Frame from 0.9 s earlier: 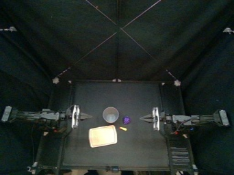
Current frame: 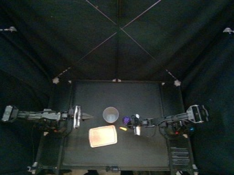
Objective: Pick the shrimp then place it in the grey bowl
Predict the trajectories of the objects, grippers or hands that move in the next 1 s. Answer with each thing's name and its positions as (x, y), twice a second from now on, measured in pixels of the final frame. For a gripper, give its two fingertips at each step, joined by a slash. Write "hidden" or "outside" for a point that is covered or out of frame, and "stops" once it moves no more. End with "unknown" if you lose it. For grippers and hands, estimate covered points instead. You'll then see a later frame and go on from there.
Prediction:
right gripper: (127, 127)/(127, 124) (123, 132)/(123, 123) (122, 133)/(121, 124)

